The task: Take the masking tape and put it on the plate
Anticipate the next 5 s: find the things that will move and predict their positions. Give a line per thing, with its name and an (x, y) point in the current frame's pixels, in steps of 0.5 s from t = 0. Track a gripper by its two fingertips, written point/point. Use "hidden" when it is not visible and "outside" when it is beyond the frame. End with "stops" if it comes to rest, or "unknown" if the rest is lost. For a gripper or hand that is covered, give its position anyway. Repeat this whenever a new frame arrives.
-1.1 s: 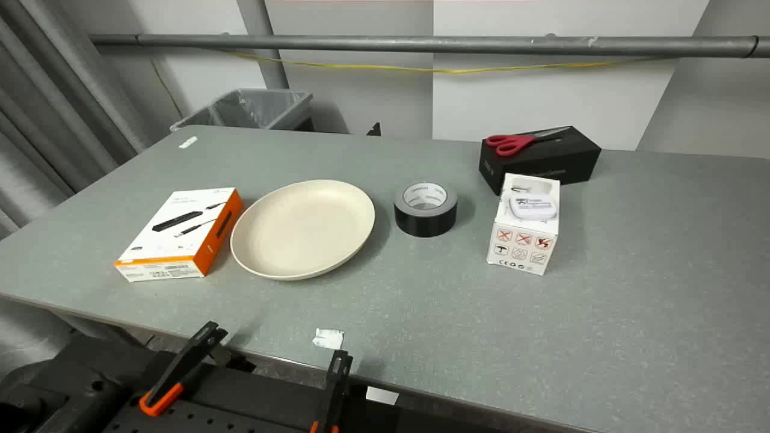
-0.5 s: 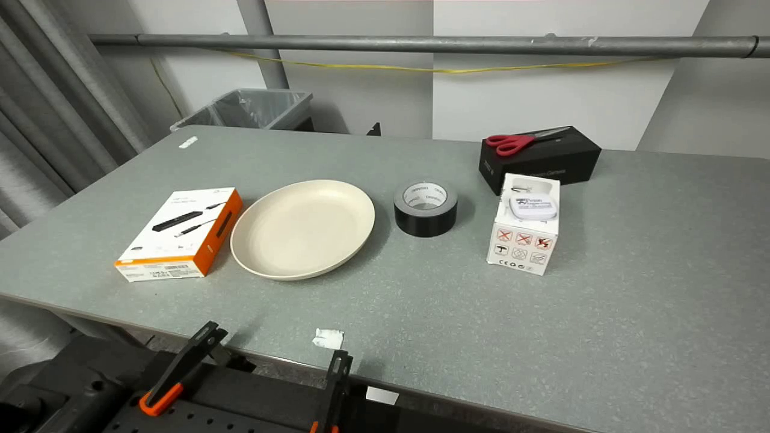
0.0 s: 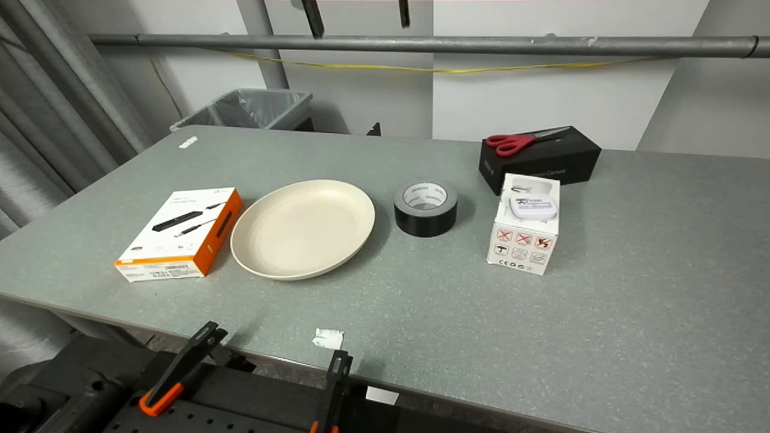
black tape roll: (426, 208) (426, 208) (426, 208) (426, 208) (426, 207) (428, 197) (393, 198) (348, 201) (303, 204) (310, 215) (313, 220)
robot gripper: (319, 36)/(405, 26) (346, 108)/(417, 103) (349, 124)/(413, 122) (368, 170)/(419, 174) (382, 191)/(422, 196) (396, 191)/(414, 192) (361, 199)/(377, 197) (315, 208)/(331, 204) (269, 218)/(286, 210) (279, 231)/(294, 221) (277, 234)/(304, 219)

